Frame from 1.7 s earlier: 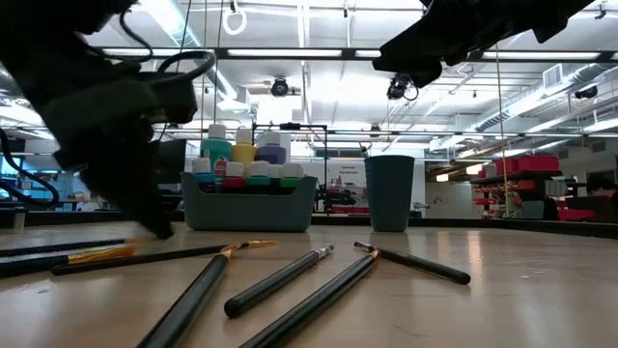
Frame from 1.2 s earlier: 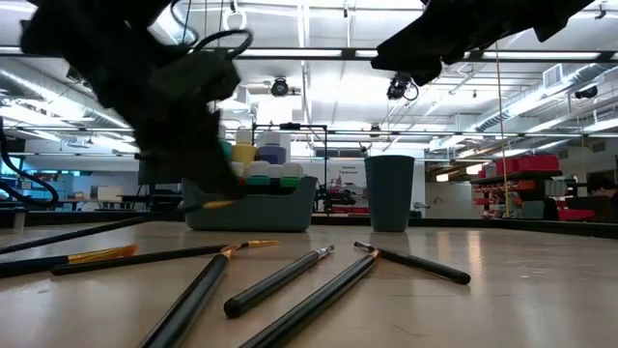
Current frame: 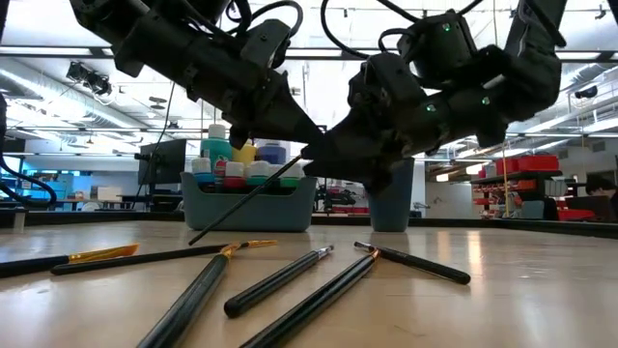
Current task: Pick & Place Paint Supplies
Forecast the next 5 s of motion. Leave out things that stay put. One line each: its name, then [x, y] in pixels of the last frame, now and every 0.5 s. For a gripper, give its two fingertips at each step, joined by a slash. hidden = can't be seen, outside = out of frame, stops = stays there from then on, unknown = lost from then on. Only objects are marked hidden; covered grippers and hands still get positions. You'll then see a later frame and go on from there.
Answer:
thin black paintbrush: [253, 195] [263, 190] [272, 184] [326, 143] [384, 108] [403, 135] [393, 174] [381, 181] stops
blue cup: [389, 192] [389, 192] [389, 192] [389, 192] [389, 192] [389, 192] [387, 193] [374, 193] stops
robot's left gripper: [322, 140]/[322, 140] [333, 119]/[333, 119] [333, 119]/[334, 118] [328, 80]/[332, 74] [310, 61]/[314, 54] [309, 60]/[313, 55] [309, 61]/[313, 55] [309, 61]/[313, 55] [309, 61]/[313, 55] [295, 46]/[299, 40] [274, 77]/[278, 69]
robot's right gripper: [304, 155]/[306, 170] [297, 143]/[298, 154] [299, 149]/[299, 150] [329, 112]/[329, 113] [398, 79]/[398, 79] [411, 117]/[411, 117] [396, 157]/[397, 157] [385, 161]/[388, 161] [377, 142]/[383, 143] [375, 111]/[378, 113] [376, 82]/[375, 89]

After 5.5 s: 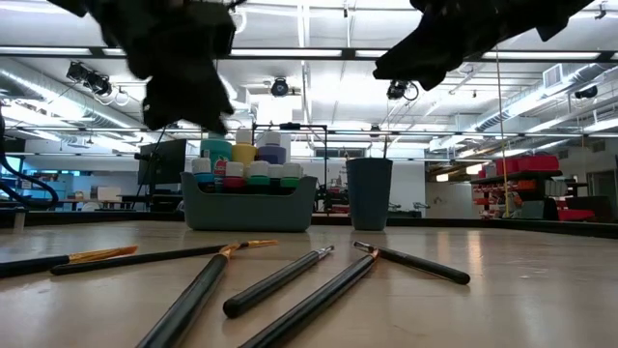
flat paintbrush with gold ferrule: [56, 262] [56, 262] [56, 262] [56, 261] [56, 255] [78, 233] [140, 218] [214, 186] [257, 171] [269, 165] [275, 160]
robot's left gripper: [230, 131]/[236, 113] [159, 213]/[165, 197] [142, 240]/[146, 226] [139, 268]/[142, 261] [132, 274]/[132, 274] [170, 224]/[170, 224] [263, 179]/[263, 179] [290, 122]/[290, 122] [303, 100]/[303, 100] [309, 89]/[309, 89] [308, 83]/[308, 83]
robot's right gripper: [376, 66]/[374, 75] [377, 67]/[374, 76] [378, 69]/[375, 78] [380, 67]/[376, 77] [380, 67]/[376, 77] [380, 67]/[376, 77] [365, 98]/[362, 110] [329, 119]/[325, 136] [293, 126]/[292, 148] [266, 109]/[268, 127] [269, 131]/[270, 134]

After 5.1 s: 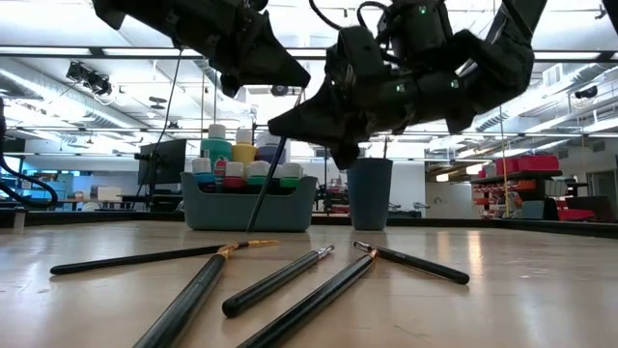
flat paintbrush with gold ferrule: [276, 159] [337, 101] [379, 91] [374, 122] [369, 153] [364, 184] stops
robot's left gripper: [308, 83]/[309, 81] [295, 41]/[297, 35] [287, 34]/[289, 29] [286, 36]/[289, 31] [286, 36]/[289, 32] [286, 36]/[289, 32] [285, 39]/[288, 35] [282, 53]/[284, 43] [276, 135]/[280, 119] [278, 207]/[283, 202] [265, 243]/[272, 246]
robot's right gripper: [271, 127]/[271, 129] [327, 81]/[327, 81] [369, 75]/[370, 75] [360, 136]/[361, 136] [360, 149]/[363, 149] [358, 148]/[363, 149] [351, 94]/[356, 97] [350, 55]/[349, 67] [355, 49]/[352, 63] [357, 52]/[353, 66] [360, 59]/[356, 72]

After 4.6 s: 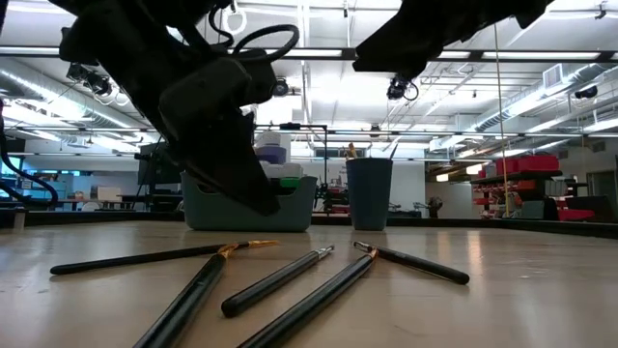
slim paintbrush with gold ferrule: [164, 256] [162, 247] [159, 238] [179, 192] [236, 78] [263, 5] [264, 3] [264, 2] [277, 21] [314, 70] [351, 119]
robot's left gripper: [273, 213]/[279, 211] [265, 246]/[272, 249] [266, 253]/[267, 253] [286, 199]/[287, 198] [316, 44]/[317, 44] outside outside outside outside outside outside
robot's right gripper: [357, 54]/[354, 67] [360, 59]/[356, 72] [361, 60]/[357, 73] [361, 60]/[357, 73] [362, 62]/[359, 77] outside/[299, 17] outside outside outside [358, 41]/[359, 42] [367, 113]/[367, 113]

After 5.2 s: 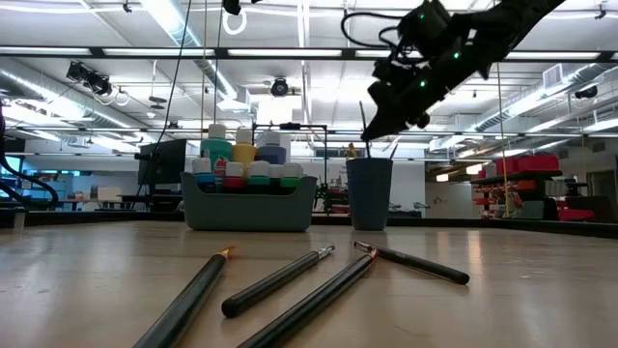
slim paintbrush with gold ferrule: [366, 138] [365, 155] [363, 171] [362, 185] stops
wide paintbrush with gold ferrule: [186, 304] [186, 304] [186, 304] [186, 304] [186, 304] [186, 304] [186, 304] [186, 304] [190, 304] [357, 270] [411, 243]
black paintbrush with silver ferrule: [277, 280] [277, 280] [277, 280] [277, 280] [277, 280] [277, 280] [277, 280] [277, 280] [279, 280] [321, 278] [368, 272]
long paintbrush with orange bristles: [311, 305] [311, 305] [311, 305] [311, 305] [311, 305] [311, 305] [311, 305] [311, 305] [310, 305] [345, 302] [505, 295]
small paintbrush with silver ferrule: [412, 262] [412, 262] [412, 262] [412, 262] [412, 262] [412, 262] [412, 262] [412, 262] [412, 262] [412, 262] [426, 261]
robot's left gripper: outside outside outside [307, 6]/[313, 1] [302, 30]/[308, 26] [303, 49]/[302, 43] [278, 75]/[261, 61] [272, 182]/[226, 166] [256, 253]/[209, 246] [239, 268]/[214, 268] [229, 268]/[225, 269]
robot's right gripper: [363, 138]/[363, 138] [365, 152]/[366, 152] [362, 151]/[365, 151] [360, 150]/[364, 150] [353, 122]/[359, 124] [346, 101]/[350, 106] stops

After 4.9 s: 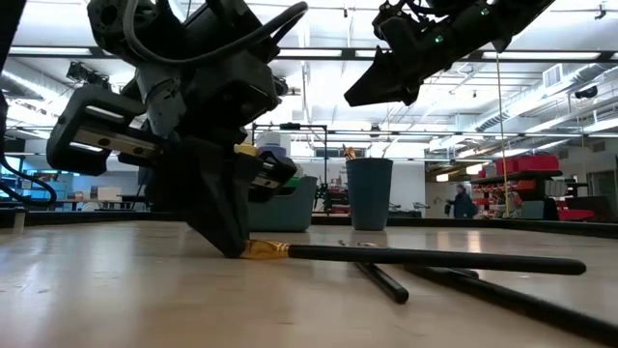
wide paintbrush with gold ferrule: [411, 257] [408, 185] [410, 130] [413, 103] [415, 89] [413, 90] [402, 86] [382, 77] [363, 79] [361, 123] [361, 147]
black paintbrush with silver ferrule: [374, 272] [346, 272] stops
small paintbrush with silver ferrule: [419, 261] [452, 259] [485, 258] [520, 259] [548, 258] [567, 256] [586, 254] [601, 252] [612, 251] [616, 248] [616, 246]
robot's left gripper: [227, 269]/[225, 269] [268, 200]/[266, 201] [319, 124]/[318, 125] [334, 78]/[334, 79] [339, 67]/[338, 69] [343, 63]/[341, 69] [344, 41]/[342, 61] outside outside [293, 11]/[290, 5] [293, 11]/[290, 5]
robot's right gripper: [345, 98]/[349, 103] [344, 93]/[347, 102] [358, 77]/[358, 98] [369, 69]/[368, 94] [372, 81]/[371, 90] [374, 87]/[374, 91] [369, 89]/[368, 92] [358, 65]/[359, 67] [349, 74]/[350, 74] [345, 117]/[346, 117] [347, 145]/[351, 145]

